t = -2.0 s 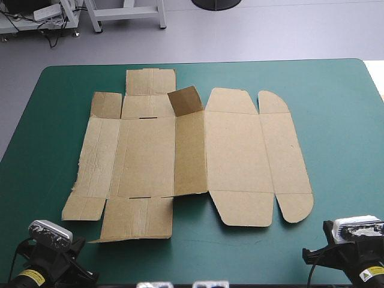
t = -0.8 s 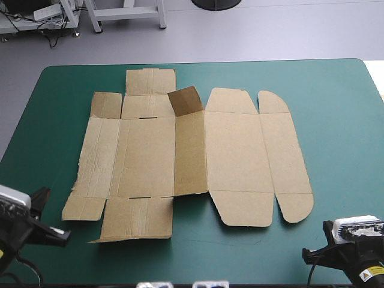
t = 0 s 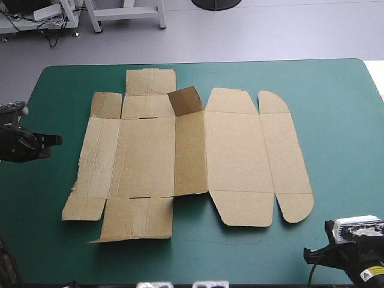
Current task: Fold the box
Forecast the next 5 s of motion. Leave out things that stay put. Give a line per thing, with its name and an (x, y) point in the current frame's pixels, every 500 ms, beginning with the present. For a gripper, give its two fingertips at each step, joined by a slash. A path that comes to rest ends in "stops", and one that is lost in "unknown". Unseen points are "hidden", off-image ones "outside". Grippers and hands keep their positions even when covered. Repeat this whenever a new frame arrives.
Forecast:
brown cardboard box: (187, 156) (187, 156) (188, 156) (191, 157) (195, 159) (198, 166) (201, 172) (201, 182) (201, 192) (198, 196) (194, 199)
left gripper: (47, 151)/(48, 155) (71, 167)/(63, 174) (91, 173)/(83, 179) (99, 173)/(95, 177) (103, 172)/(101, 175) (118, 146)/(116, 149) (133, 120)/(132, 123) (146, 116)/(145, 120) (159, 117)/(159, 121) (160, 122)/(159, 126) (158, 127)/(158, 131)
right gripper: (327, 221)/(331, 221) (328, 221)/(333, 220) (329, 221)/(333, 220) (329, 221)/(333, 220) (329, 221)/(333, 220) (329, 220)/(333, 220) (329, 220)/(334, 219) (335, 218)/(339, 217) (341, 216)/(345, 215) (325, 171)/(328, 172) (305, 121)/(307, 123)

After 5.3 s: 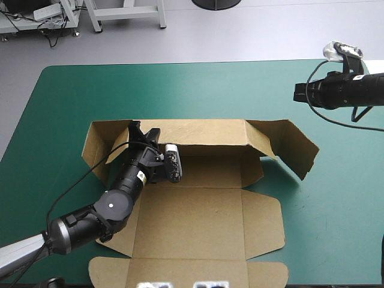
left gripper: (157, 130)/(157, 133) (160, 131)/(160, 134) (159, 130)/(159, 134) (159, 130)/(159, 133) (159, 130)/(159, 133) (160, 130)/(160, 134) (161, 131)/(161, 134) (164, 130)/(164, 134) (166, 130)/(166, 133) (175, 126)/(180, 136) (170, 119)/(179, 134)
right gripper: (295, 94)/(295, 97) (278, 117)/(279, 120) (270, 142)/(270, 145) (263, 161)/(263, 164) (258, 166)/(259, 166) (250, 176)/(253, 167) (238, 171)/(246, 160) (242, 159)/(248, 152) (246, 147)/(251, 144) (250, 142)/(254, 141) (253, 141)/(258, 140)

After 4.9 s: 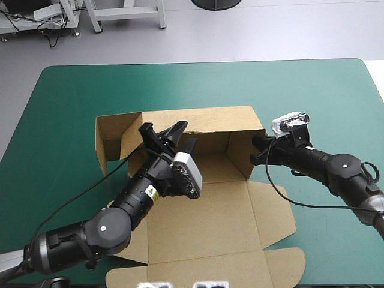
brown cardboard box: (198, 197) (203, 207) (216, 200) (215, 196) (214, 193) (214, 191) (219, 188) (226, 175) (227, 150) (226, 148) (226, 136)
left gripper: (185, 122)/(194, 140) (71, 94)/(74, 96) (57, 118)/(60, 121) (69, 130)/(71, 133) (81, 141)/(83, 144) (86, 149)/(88, 152) (75, 141)/(77, 144) (67, 126)/(69, 129) (82, 115)/(84, 118) (98, 111)/(99, 114) (116, 106)/(116, 109)
right gripper: (253, 140)/(257, 139) (259, 148)/(263, 147) (257, 122)/(261, 121) (258, 118)/(264, 119) (260, 114)/(268, 117) (255, 125)/(265, 125) (255, 123)/(262, 122) (267, 105)/(272, 104) (295, 84)/(301, 84) (298, 80)/(303, 80) (294, 71)/(299, 71)

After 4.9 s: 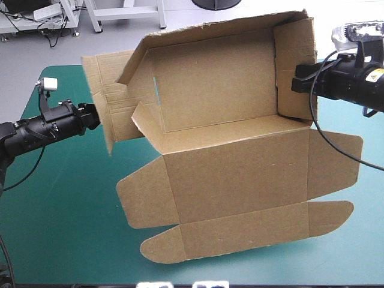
brown cardboard box: (227, 136) (228, 137) (231, 136) (227, 133) (218, 132) (211, 133) (205, 138) (198, 157) (187, 187) (190, 193) (192, 192)
left gripper: (114, 109)/(115, 112) (125, 101)/(125, 104) (137, 96)/(137, 99) (141, 96)/(142, 100) (141, 98)/(144, 105) (143, 99)/(147, 103) (139, 96)/(143, 98) (133, 105)/(137, 106) (132, 126)/(136, 127) (139, 133)/(144, 134) (138, 140)/(147, 142)
right gripper: (296, 71)/(301, 71) (291, 71)/(296, 71) (289, 69)/(295, 70) (282, 68)/(287, 68) (271, 67)/(276, 68) (262, 71)/(267, 71) (256, 78)/(262, 78) (253, 97)/(258, 97) (240, 124)/(245, 123) (235, 132)/(240, 131) (230, 133)/(240, 133)

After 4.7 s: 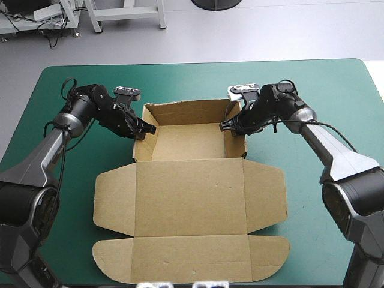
brown cardboard box: (190, 193) (193, 192) (193, 192) (196, 192) (216, 190) (242, 186) (282, 176) (318, 166) stops
left gripper: (140, 134)/(145, 135) (136, 145)/(149, 148) (117, 127)/(131, 128) (98, 120)/(113, 121) (83, 183)/(103, 191) (73, 225)/(96, 238) (71, 225)/(95, 238) (69, 224)/(93, 238) (66, 223)/(90, 237) (64, 220)/(89, 233) (73, 230)/(92, 242)
right gripper: (233, 133)/(238, 132) (229, 134)/(241, 134) (231, 126)/(242, 126) (234, 120)/(245, 119) (245, 119)/(252, 118) (269, 118)/(275, 116) (321, 118)/(330, 117) (367, 117)/(382, 117) (373, 110)/(383, 110) outside outside

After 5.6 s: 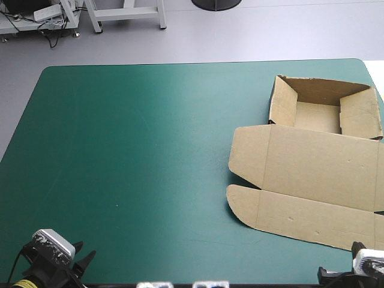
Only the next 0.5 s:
right gripper: (355, 243)/(359, 243) (340, 242)/(344, 241)

